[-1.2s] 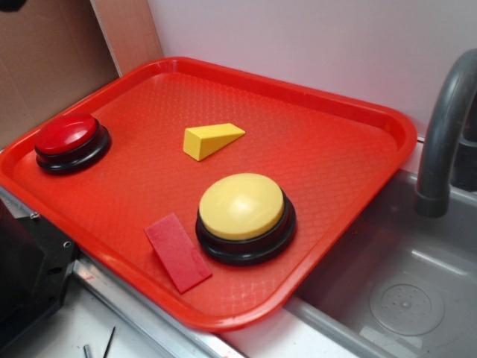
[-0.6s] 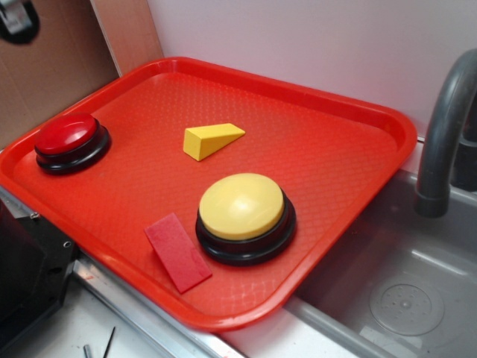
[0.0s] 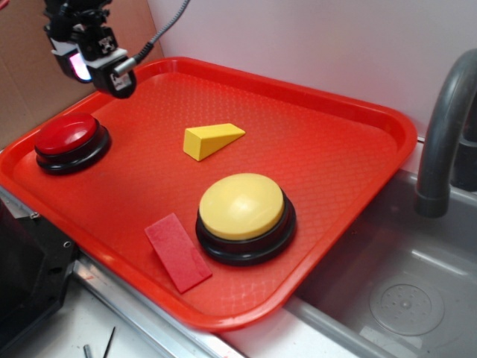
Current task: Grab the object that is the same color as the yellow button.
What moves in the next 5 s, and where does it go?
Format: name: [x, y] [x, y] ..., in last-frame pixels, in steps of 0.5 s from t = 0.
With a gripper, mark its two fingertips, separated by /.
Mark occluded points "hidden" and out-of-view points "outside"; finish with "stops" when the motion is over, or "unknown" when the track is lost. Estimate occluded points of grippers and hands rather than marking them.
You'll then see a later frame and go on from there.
yellow wedge block: [210, 139] [210, 139] [210, 139] [211, 139] [212, 139] [213, 138] [220, 130] [228, 123] [229, 124] [227, 124] [224, 125]
robot's right gripper: [101, 82]/[131, 96] [103, 82]/[132, 96] [177, 122]/[204, 145] [196, 140]/[219, 164] [172, 158]/[191, 186] [161, 150]/[179, 176] [197, 122]/[220, 147] [219, 120]/[245, 143] [217, 101]/[263, 112] [214, 114]/[261, 119] [218, 133]/[263, 137]

